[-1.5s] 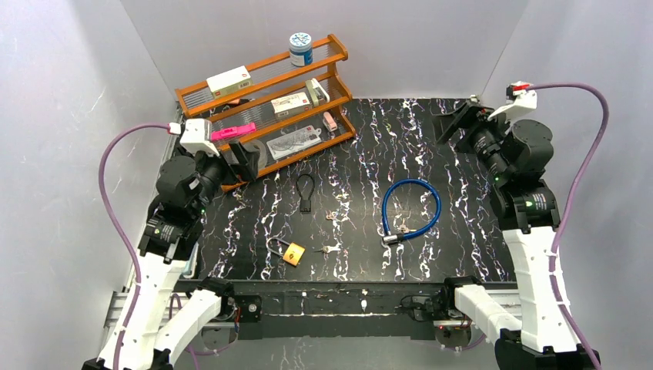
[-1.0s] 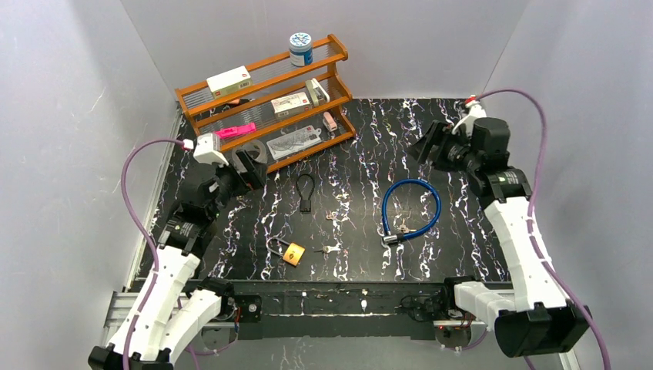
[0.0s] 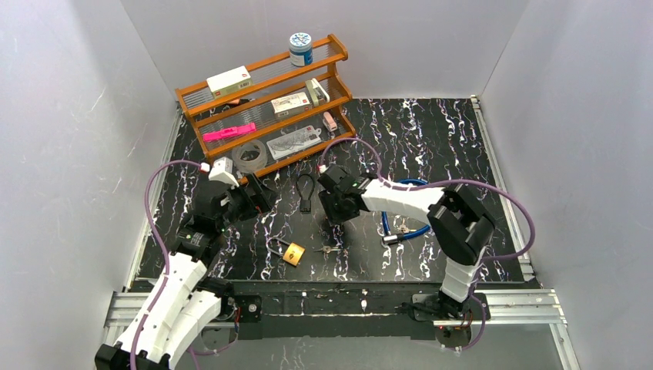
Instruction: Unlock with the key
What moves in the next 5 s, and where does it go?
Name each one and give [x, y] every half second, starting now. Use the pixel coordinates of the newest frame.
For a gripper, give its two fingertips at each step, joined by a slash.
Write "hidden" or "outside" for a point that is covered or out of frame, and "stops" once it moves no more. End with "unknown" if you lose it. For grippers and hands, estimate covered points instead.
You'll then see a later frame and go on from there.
robot's left gripper: [257, 201]/[278, 192] [257, 205]/[278, 196] [258, 206]/[278, 196] [269, 213]/[286, 202] [279, 219]/[292, 208] [296, 219]/[304, 211] [309, 207]/[313, 192] [315, 198]/[321, 199] [320, 205]/[324, 211] [324, 220]/[325, 224] [328, 222]/[329, 226]
robot's right gripper: [331, 223]/[344, 219] [331, 223]/[340, 216] [334, 218]/[336, 216] [330, 223]/[331, 223] [324, 221]/[324, 221] [322, 216]/[322, 216] [322, 208]/[323, 208] [325, 215]/[325, 215] [326, 221]/[326, 221] stops

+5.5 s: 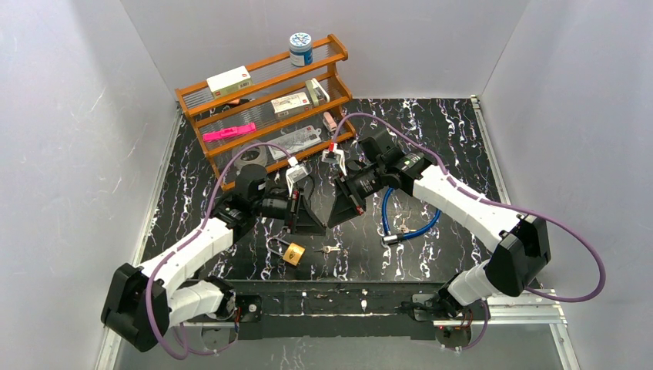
small keys on a ring: [328, 229] [328, 229] [331, 224] [328, 207] [330, 185] [328, 182] [326, 183] [325, 182] [326, 189] [329, 203] [332, 211]
robot's left gripper: [326, 232]/[326, 233] [329, 228]/[329, 232] [330, 232]/[330, 232] [331, 207]/[331, 207] [327, 184]/[327, 184] [326, 182]/[326, 182] [326, 181]/[326, 181] [324, 180]/[324, 180] [316, 179]/[328, 182] [324, 201]/[328, 211] [330, 212]/[330, 217]
robot's right gripper: [328, 225]/[328, 225] [328, 226]/[328, 226] [328, 225]/[329, 224] [336, 205]/[342, 202] [330, 175]/[334, 176] [326, 174]/[328, 175] [325, 176]/[325, 176] [324, 174]/[324, 174] [324, 175]/[324, 175] [334, 200]/[334, 200] [332, 206]/[332, 206]

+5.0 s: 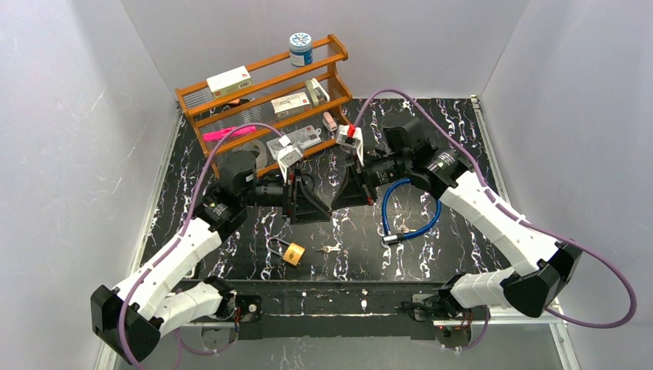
small keys on a ring: [332, 212] [333, 213] [333, 209] [331, 200] [330, 195] [328, 192] [330, 195] stops
robot's left gripper: [330, 212]/[330, 217] [334, 216]/[334, 216] [336, 210]/[336, 210] [335, 189]/[335, 189] [334, 180]/[334, 180] [333, 178]/[333, 178] [335, 181]/[335, 180] [335, 181]/[335, 180] [333, 182]/[333, 182] [334, 185]/[334, 185] [335, 187]/[335, 187]
robot's right gripper: [332, 206]/[332, 206] [332, 208]/[332, 208] [329, 204]/[332, 195] [332, 195]/[336, 186] [329, 188]/[329, 186] [327, 187]/[327, 187] [330, 190]/[330, 190] [333, 191]/[333, 191] stops

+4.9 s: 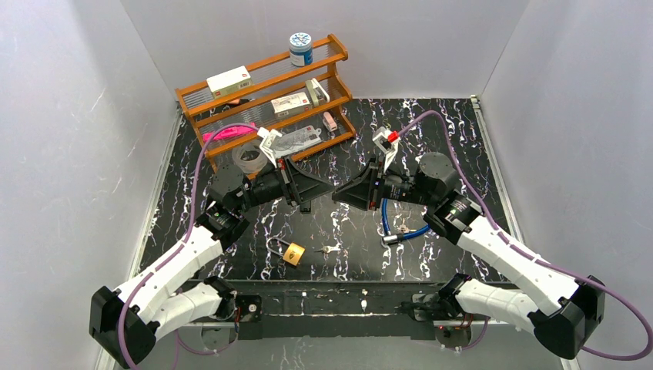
small keys on a ring: [334, 196] [332, 200] [332, 199] [335, 186] [336, 178] [337, 178] [337, 178] [338, 184] [335, 200] [335, 214] [335, 215]
robot's left gripper: [334, 187]/[334, 187] [335, 189]/[335, 189] [332, 173]/[332, 174] [330, 178]/[331, 179] [332, 177]/[332, 179] [335, 175]/[335, 176] [337, 177]/[337, 177] [340, 178]/[340, 178] [333, 202]/[333, 202] [332, 209]/[332, 209] [333, 211]/[333, 211]
robot's right gripper: [333, 195]/[334, 191] [331, 195]/[331, 192] [330, 191]/[331, 189] [337, 178]/[338, 177] [341, 171]/[341, 171] [339, 173]/[340, 173] [339, 173]/[340, 172] [337, 175]/[344, 174] [336, 192]/[338, 185] [334, 211]/[334, 208] [334, 211]/[334, 210]

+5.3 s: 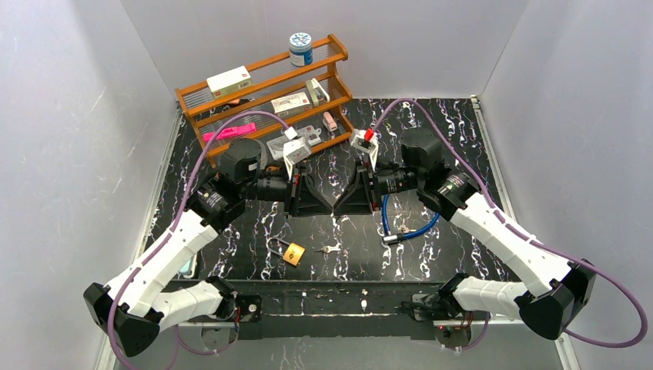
small keys on a ring: [335, 216] [335, 215] [345, 211] [354, 211] [361, 214] [359, 218] [358, 223] [354, 225] [345, 224] [335, 217] [330, 209]
robot's left gripper: [333, 211]/[333, 211] [332, 207]/[333, 211] [309, 165]/[329, 173] [294, 192]/[320, 187] [298, 205]/[321, 203] [301, 205]/[317, 204] [304, 207]/[312, 206] [317, 194]/[324, 190] [320, 200]/[326, 195] [321, 195]/[327, 189] [322, 194]/[327, 188]
robot's right gripper: [334, 212]/[334, 208] [334, 209]/[334, 209] [345, 202]/[345, 202] [358, 196]/[358, 196] [363, 205]/[363, 205] [364, 214]/[364, 214] [360, 213]/[360, 213] [356, 215]/[356, 215] [346, 216]/[346, 216] [334, 210]/[334, 210] [330, 202]/[330, 202]

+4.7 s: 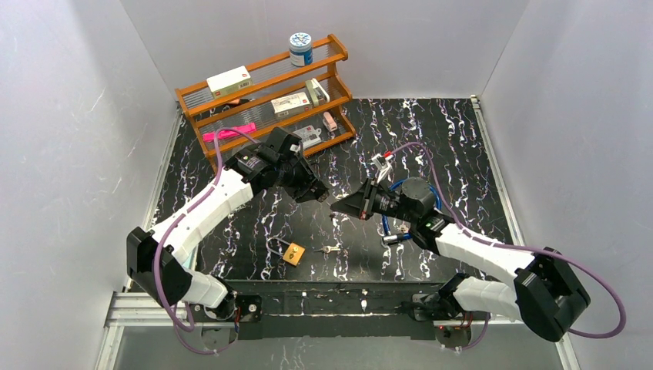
small keys on a ring: [332, 213] [328, 207] [327, 205] [326, 204] [325, 203] [325, 201] [324, 201] [315, 195] [312, 194] [315, 198] [315, 200]
robot's left gripper: [322, 194]/[327, 188] [322, 194]/[327, 188] [321, 191]/[327, 185] [320, 190]/[325, 184] [321, 187]/[326, 182] [319, 187]/[325, 181] [319, 187]/[325, 182] [311, 184]/[316, 178] [308, 186]/[313, 179] [312, 188]/[318, 182] [312, 189]/[317, 183]
robot's right gripper: [332, 205]/[332, 205] [329, 200]/[329, 200] [328, 198]/[328, 198] [327, 197]/[327, 197] [325, 195]/[325, 195] [325, 194]/[325, 194] [326, 193]/[326, 193] [316, 188]/[316, 188] [312, 187]/[312, 187] [317, 192]/[325, 194] [317, 195]/[320, 196]

